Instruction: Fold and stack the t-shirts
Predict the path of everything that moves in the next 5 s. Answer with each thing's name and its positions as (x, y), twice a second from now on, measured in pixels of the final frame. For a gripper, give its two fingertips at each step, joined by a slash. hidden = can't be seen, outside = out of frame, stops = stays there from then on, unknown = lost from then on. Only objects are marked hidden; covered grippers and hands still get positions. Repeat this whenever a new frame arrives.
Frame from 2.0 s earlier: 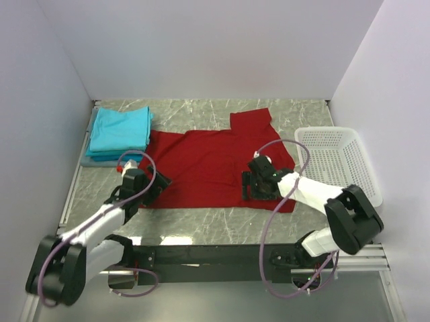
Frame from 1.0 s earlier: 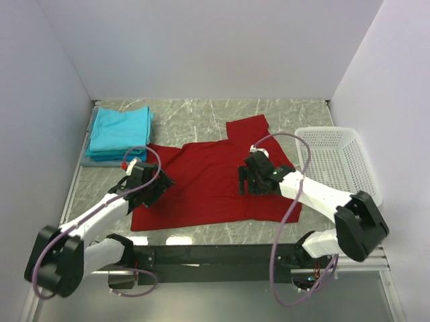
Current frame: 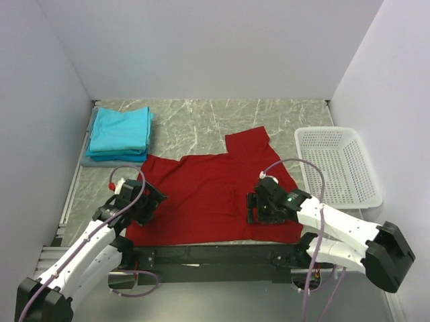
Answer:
robot's left gripper: (152, 214)/(166, 196) (147, 161)/(163, 146) (152, 159)/(162, 152) (151, 160)/(156, 156) (153, 161)/(153, 161) (151, 156)/(151, 156) (150, 161)/(150, 161) (151, 161)/(151, 161) (151, 161)/(151, 161) (152, 160)/(152, 160) (152, 171)/(152, 171)
robot's right gripper: (247, 221)/(266, 220) (248, 172)/(269, 176) (256, 170)/(276, 174) (257, 170)/(277, 175) (257, 169)/(277, 173) (247, 132)/(267, 137) (241, 128)/(259, 131) (246, 134)/(257, 135) (250, 135)/(250, 135) (255, 136)/(255, 136) (266, 152)/(266, 152)

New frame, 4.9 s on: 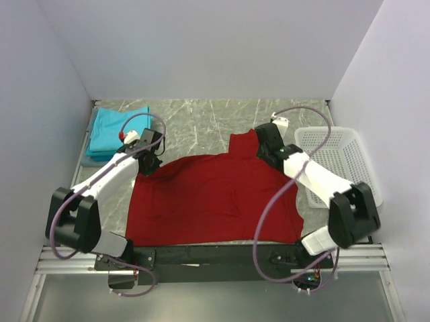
red t-shirt: (218, 197) (218, 197) (218, 198) (217, 198) (216, 202) (215, 208) (215, 211) stops
robot's left gripper: (152, 169)/(152, 169) (153, 174)/(153, 174) (154, 171)/(154, 171) (154, 170)/(154, 170) (151, 173)/(151, 173) (144, 186)/(144, 186) (141, 195)/(141, 195) (127, 213)/(140, 196) (147, 196)/(163, 179) (152, 202)/(167, 186) (148, 200)/(162, 183)
robot's right gripper: (265, 151)/(265, 151) (251, 128)/(261, 131) (249, 133)/(259, 136) (257, 139)/(257, 139) (267, 147)/(267, 147) (276, 167)/(276, 167) (276, 186)/(276, 186) (265, 209)/(280, 214) (247, 187)/(266, 189) (239, 204)/(258, 204) (243, 235)/(259, 234)

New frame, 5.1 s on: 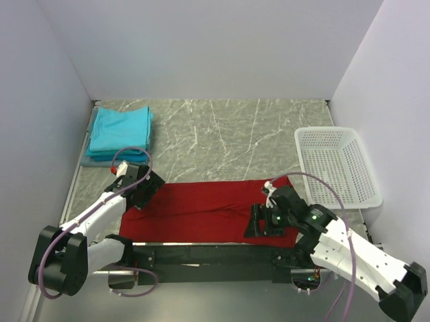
robot's left gripper: (147, 200)/(162, 183) (145, 199)/(161, 183) (142, 199)/(158, 184) (141, 199)/(158, 183) (141, 199)/(157, 184) (139, 200)/(155, 184) (136, 201)/(153, 185) (133, 203)/(150, 187) (130, 204)/(146, 187) stops
robot's right gripper: (244, 235)/(260, 234) (239, 200)/(258, 199) (241, 202)/(257, 201) (251, 208)/(251, 208) (245, 211)/(245, 211) (241, 227)/(241, 227) (229, 220)/(245, 219) (227, 218)/(246, 217) (260, 224)/(280, 234) (244, 209)/(263, 216) (259, 208)/(278, 219)

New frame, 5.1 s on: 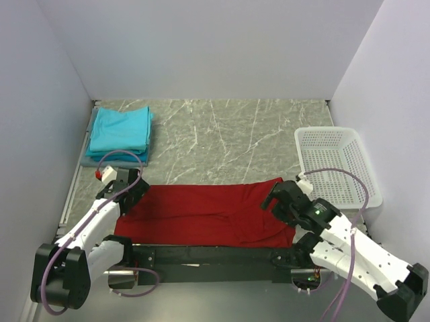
red t-shirt: (208, 214) (207, 211) (205, 205) (199, 187) (205, 193) (204, 193) (204, 193) (213, 179) (217, 169) stops
robot's left gripper: (128, 205)/(144, 188) (140, 200)/(156, 184) (149, 201)/(164, 186) (160, 199)/(175, 184) (185, 212)/(200, 203) (182, 205)/(201, 200) (186, 222)/(205, 221) (207, 213)/(224, 213) (216, 201)/(233, 202) (184, 220)/(202, 217) (182, 230)/(187, 228)
robot's right gripper: (261, 206)/(280, 217) (249, 202)/(269, 211) (240, 175)/(259, 181) (223, 134)/(240, 139) (213, 130)/(229, 133) (221, 136)/(240, 137) (222, 173)/(241, 173) (219, 146)/(237, 147) (225, 140)/(243, 140) (233, 176)/(253, 177) (234, 209)/(252, 211)

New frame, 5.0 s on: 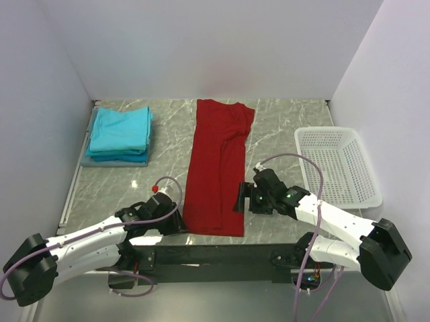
red t-shirt: (218, 168) (218, 168) (218, 168) (218, 170) (220, 175) (222, 172) (224, 158) (224, 154) stops
robot's left gripper: (182, 230)/(187, 228) (185, 229)/(185, 229) (186, 229)/(186, 229) (187, 229)/(187, 229) (185, 241)/(185, 241) (196, 220)/(196, 220) (199, 179)/(199, 179) (200, 159)/(200, 159) (202, 151)/(202, 151) (189, 148)/(203, 143) (178, 163)/(195, 157)
robot's right gripper: (234, 210)/(252, 211) (234, 229)/(250, 231) (237, 233)/(244, 234) (240, 233)/(240, 233) (241, 251)/(241, 251) (241, 220)/(241, 220) (247, 184)/(247, 184) (251, 165)/(251, 165) (249, 157)/(249, 157) (239, 150)/(255, 155) (245, 168)/(260, 173)

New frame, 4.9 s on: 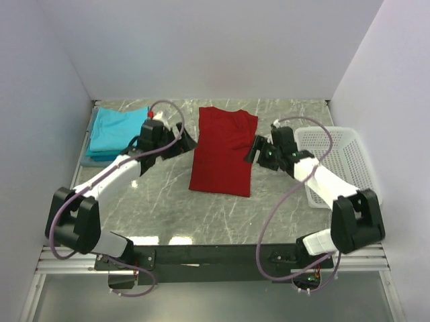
red t-shirt: (224, 152) (224, 152) (224, 152) (224, 155) (225, 162) (223, 182) (224, 172) (224, 164) (224, 161) (225, 160) (226, 157)
robot's left gripper: (179, 151)/(197, 145) (181, 189)/(198, 182) (189, 187)/(196, 184) (193, 186)/(193, 186) (191, 201)/(191, 201) (183, 218)/(183, 218) (188, 188)/(188, 188) (188, 156)/(188, 156) (192, 141)/(192, 141) (196, 134)/(196, 134) (200, 128)/(200, 128)
robot's right gripper: (244, 160)/(260, 164) (243, 189)/(258, 193) (240, 191)/(252, 195) (244, 193)/(245, 194) (244, 207)/(244, 207) (245, 230)/(245, 230) (250, 198)/(250, 198) (252, 173)/(252, 173) (254, 160)/(254, 160) (254, 153)/(254, 153) (253, 146)/(253, 146)

